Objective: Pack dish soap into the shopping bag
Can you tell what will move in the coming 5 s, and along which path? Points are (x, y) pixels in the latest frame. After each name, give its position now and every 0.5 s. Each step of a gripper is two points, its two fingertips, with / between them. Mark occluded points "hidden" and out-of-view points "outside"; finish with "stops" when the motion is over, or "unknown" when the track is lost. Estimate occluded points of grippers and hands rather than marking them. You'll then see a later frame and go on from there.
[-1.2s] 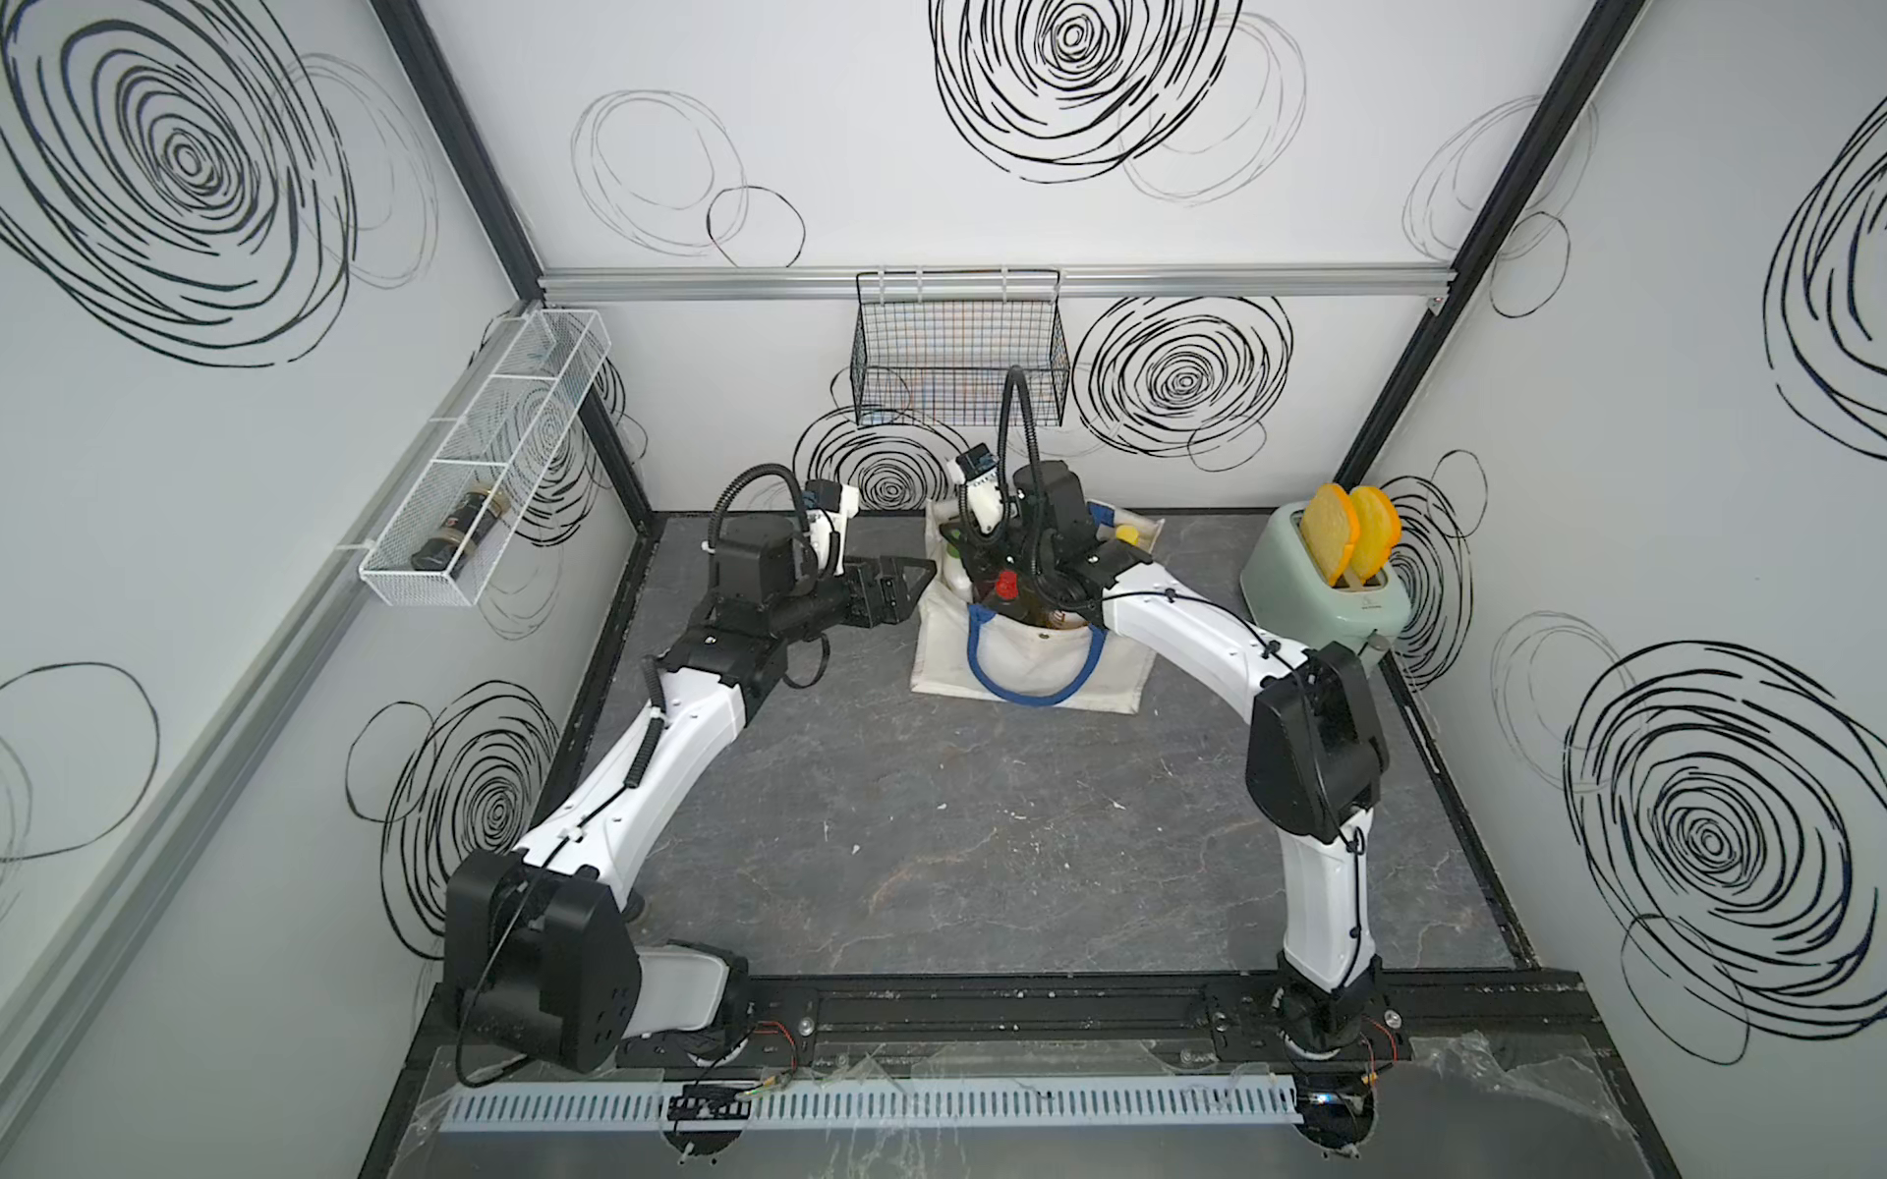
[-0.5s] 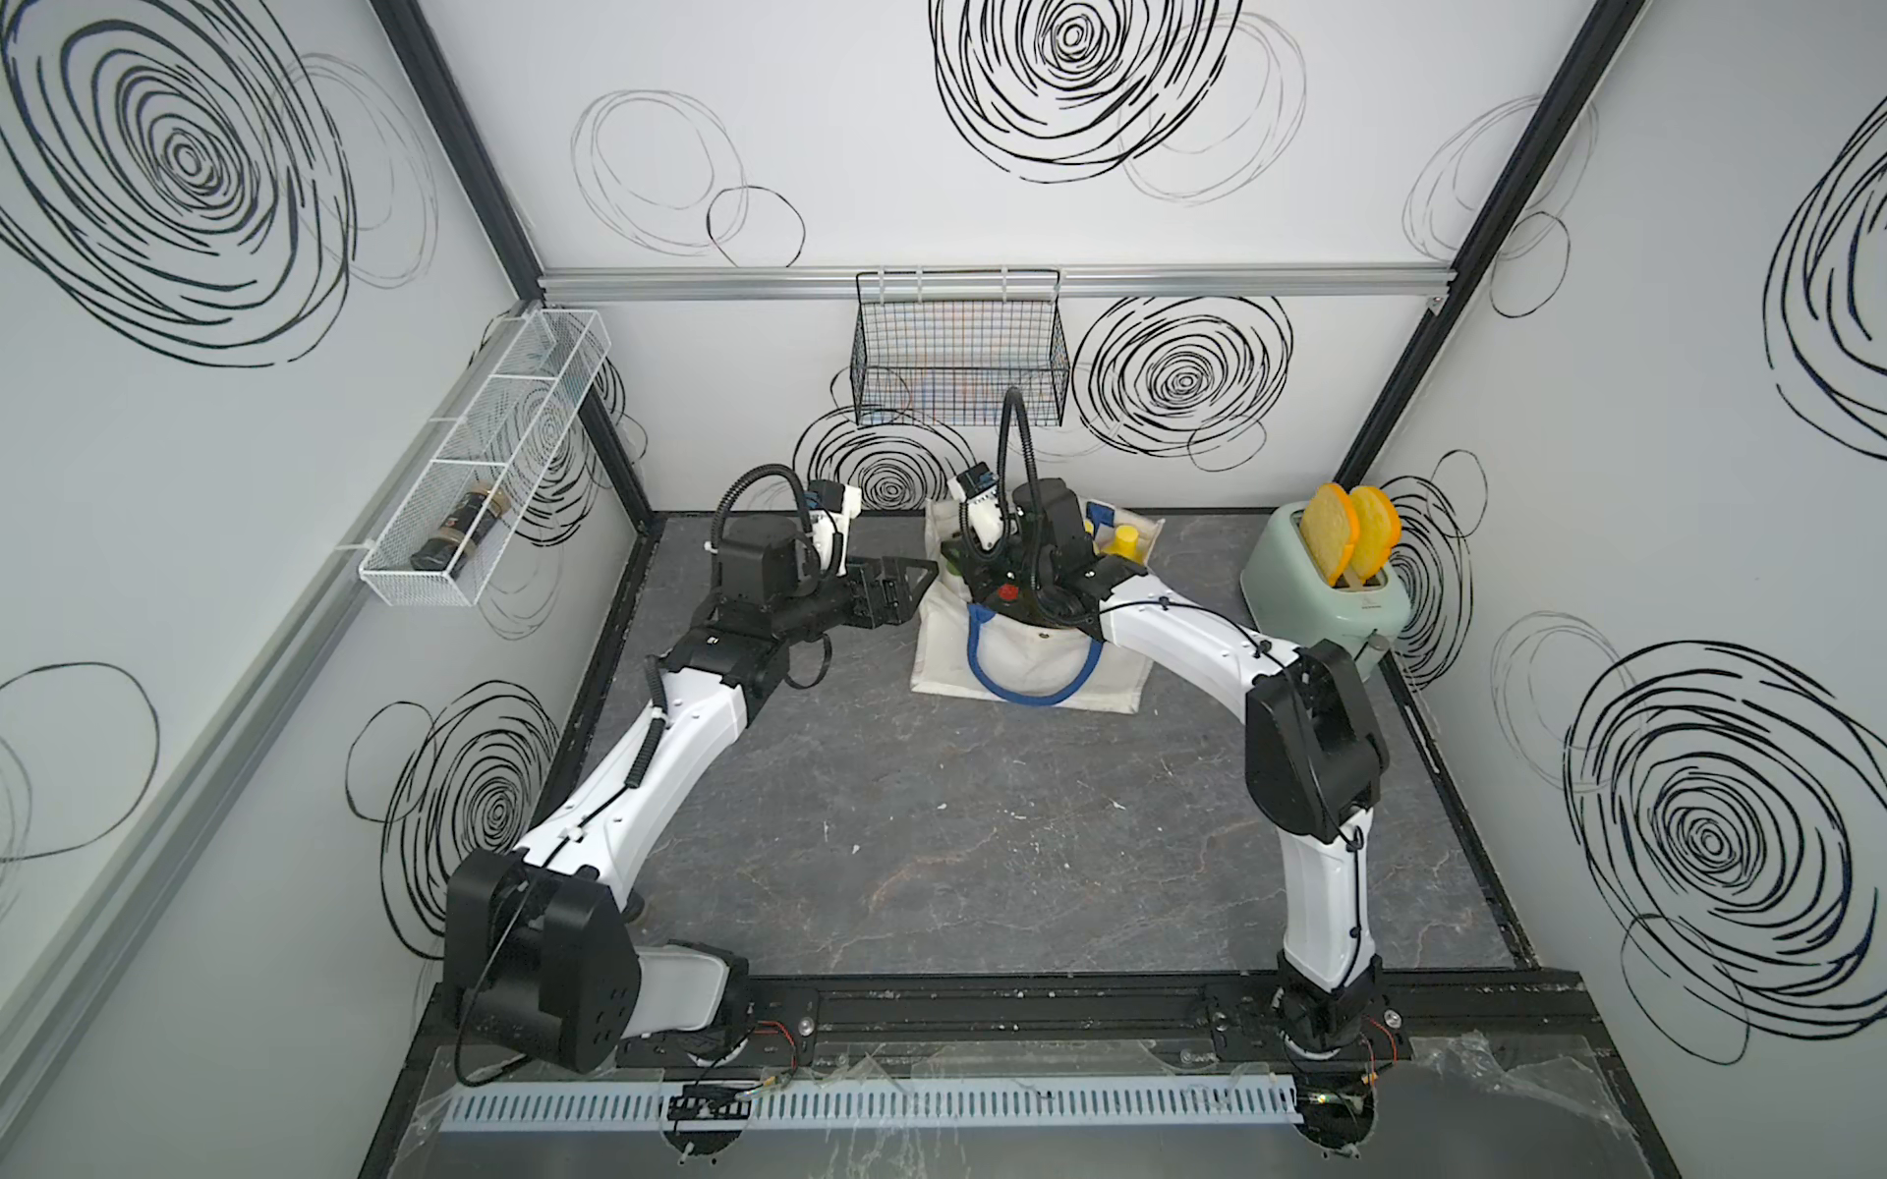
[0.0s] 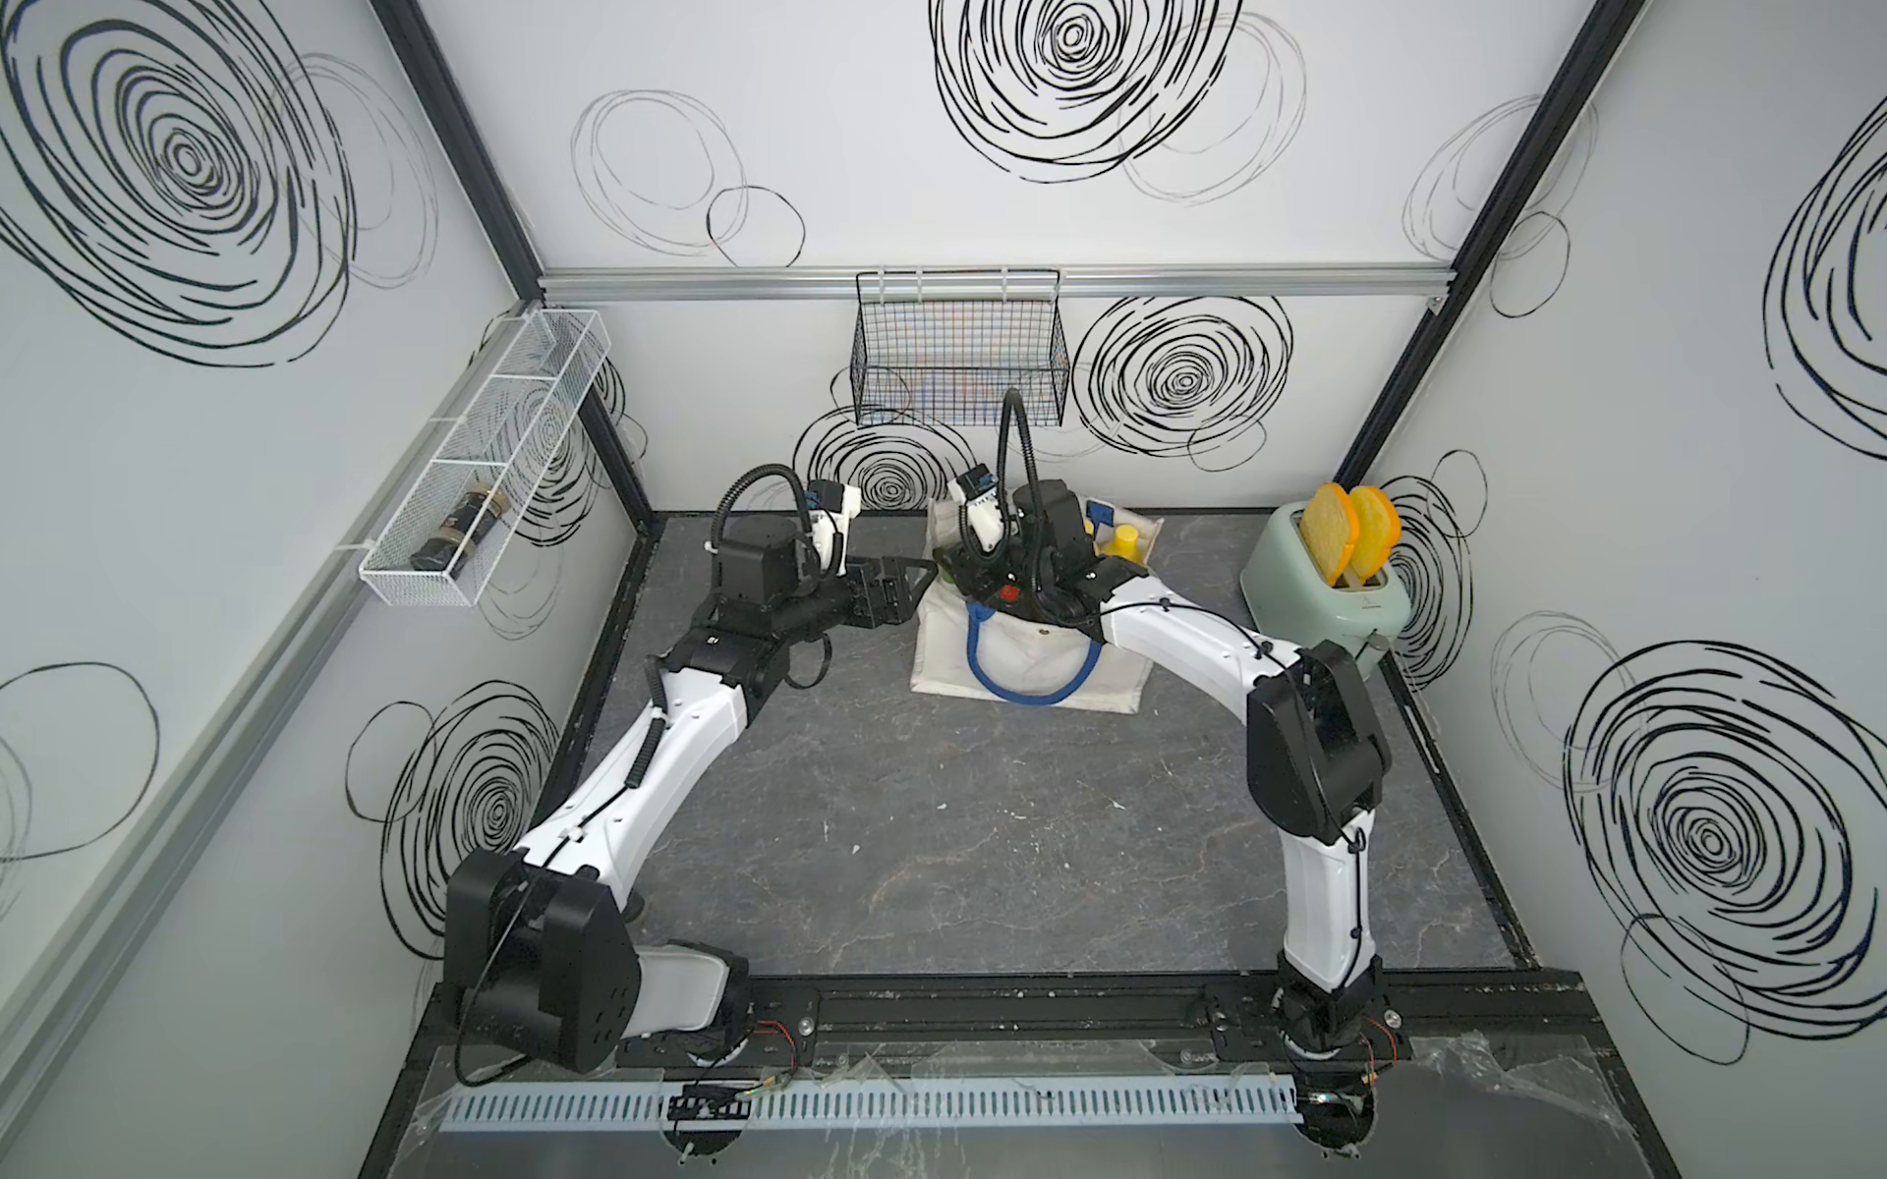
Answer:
robot's left gripper: (881, 564)/(936, 568) (879, 564)/(935, 568) (878, 568)/(935, 571) (878, 568)/(935, 572) (879, 574)/(935, 577) (878, 574)/(935, 577) (880, 576)/(936, 579) (884, 579)/(943, 584) (870, 577)/(929, 581) (758, 575)/(831, 563) (696, 676)/(769, 654)
robot's right gripper: (935, 551)/(965, 531) (937, 535)/(973, 510) (930, 547)/(966, 518) (934, 558)/(971, 528) (935, 558)/(978, 527) (930, 514)/(978, 482) (934, 525)/(985, 496) (945, 523)/(969, 510) (955, 534)/(996, 511) (1233, 541)/(1308, 544) (1249, 666)/(1318, 683)

